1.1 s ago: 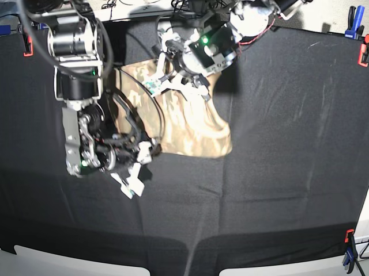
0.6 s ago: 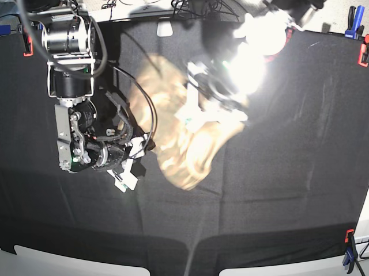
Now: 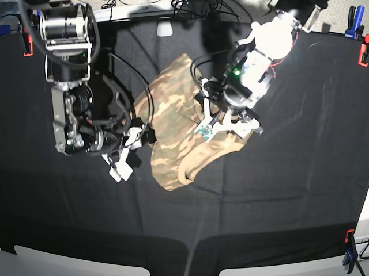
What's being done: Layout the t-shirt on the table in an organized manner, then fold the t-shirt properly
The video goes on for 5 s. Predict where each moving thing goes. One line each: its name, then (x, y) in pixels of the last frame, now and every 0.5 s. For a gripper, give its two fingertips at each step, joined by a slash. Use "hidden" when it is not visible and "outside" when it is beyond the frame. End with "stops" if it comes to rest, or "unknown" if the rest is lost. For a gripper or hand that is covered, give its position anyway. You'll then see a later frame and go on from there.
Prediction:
robot's left gripper: (227, 132)/(210, 116) (234, 154)/(216, 139) (262, 158)/(244, 144) (261, 174)/(238, 166) (301, 177)/(275, 169) (349, 100)/(325, 94) (343, 25)/(321, 15) outside outside outside outside
robot's right gripper: (154, 129)/(143, 133) (158, 108)/(147, 115) (135, 129)/(123, 134) (95, 177)/(82, 180) (90, 150)/(76, 156) (94, 89)/(81, 94) (99, 29)/(86, 35) outside outside outside outside

